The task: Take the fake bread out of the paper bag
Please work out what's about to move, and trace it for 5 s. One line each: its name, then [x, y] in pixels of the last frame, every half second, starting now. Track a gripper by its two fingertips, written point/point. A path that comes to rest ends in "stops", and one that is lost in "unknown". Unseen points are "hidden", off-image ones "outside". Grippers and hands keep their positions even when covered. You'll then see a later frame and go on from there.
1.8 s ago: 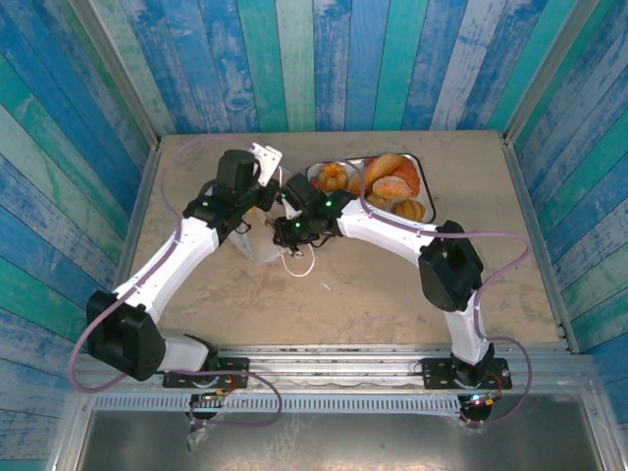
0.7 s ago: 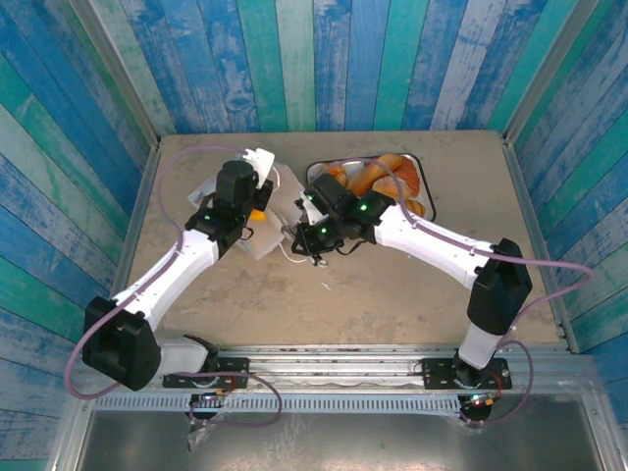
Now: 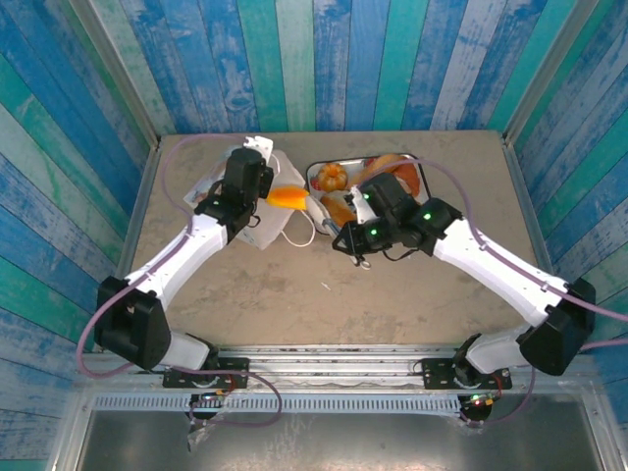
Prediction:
white paper bag: [247, 197] [246, 197] [250, 201] [253, 204] [254, 205] [255, 205] [255, 206] [262, 202] [272, 193] [266, 187] [260, 180]
yellow oblong fake bread: [286, 197] [319, 185] [341, 184] [348, 184] stops
metal tongs: [336, 231] [364, 222] [377, 218] [378, 214] [378, 209] [378, 204] [380, 200] [388, 196] [400, 193] [406, 197] [412, 200]
robot's left gripper: [253, 162]/[253, 162] [249, 162]/[249, 162] [257, 165]/[257, 165] [259, 166]/[259, 166] [260, 166]/[260, 166] [261, 166]/[261, 166] [263, 167]/[263, 167] [264, 167]/[264, 167] [258, 156]/[258, 156] [242, 143]/[242, 143] [227, 135]/[227, 135]
robot's right gripper: [334, 246]/[341, 245] [359, 237]/[367, 237] [376, 228]/[383, 229] [375, 226]/[382, 227] [373, 225]/[381, 227] [372, 214]/[383, 216] [372, 208]/[384, 210] [378, 207]/[391, 209] [397, 206]/[410, 208] [409, 209]/[424, 211] [409, 214]/[424, 216]

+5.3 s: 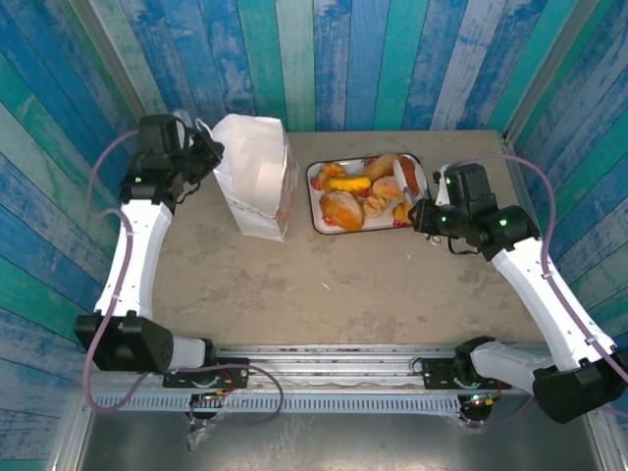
metal tongs: [415, 202] [415, 204] [421, 229] [410, 252] [399, 276] [397, 277] [389, 281] [383, 284] stops
robot's left gripper: [222, 147]/[222, 147] [224, 149]/[224, 149] [228, 148]/[228, 148] [226, 149]/[237, 135] [223, 155]/[242, 131] [213, 161]/[231, 138] [180, 180]/[202, 159] [174, 203]/[198, 180] [170, 228]/[193, 203] [162, 246]/[183, 220] [166, 244]/[192, 224]
robot's right gripper: [410, 214]/[425, 216] [410, 218]/[425, 220] [415, 240]/[429, 242] [413, 270]/[427, 272] [394, 289]/[408, 289] [392, 288]/[407, 287] [384, 293]/[400, 291] [379, 300]/[398, 297] [368, 298]/[396, 295] [381, 252]/[420, 255] [435, 219]/[472, 232]

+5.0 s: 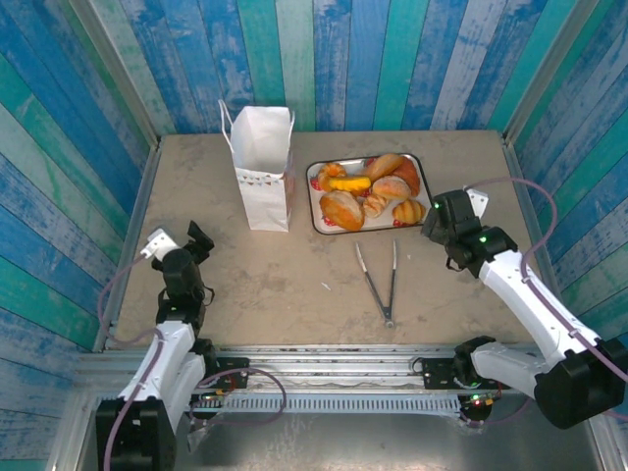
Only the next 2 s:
robot's left gripper: [166, 244]/[192, 224] [178, 229]/[210, 219] [192, 218]/[223, 213] [193, 212]/[225, 208] [195, 211]/[227, 208]
robot's right gripper: [435, 219]/[473, 232] [449, 212]/[487, 222] [449, 207]/[487, 216] [439, 213]/[475, 217] [431, 212]/[466, 213]

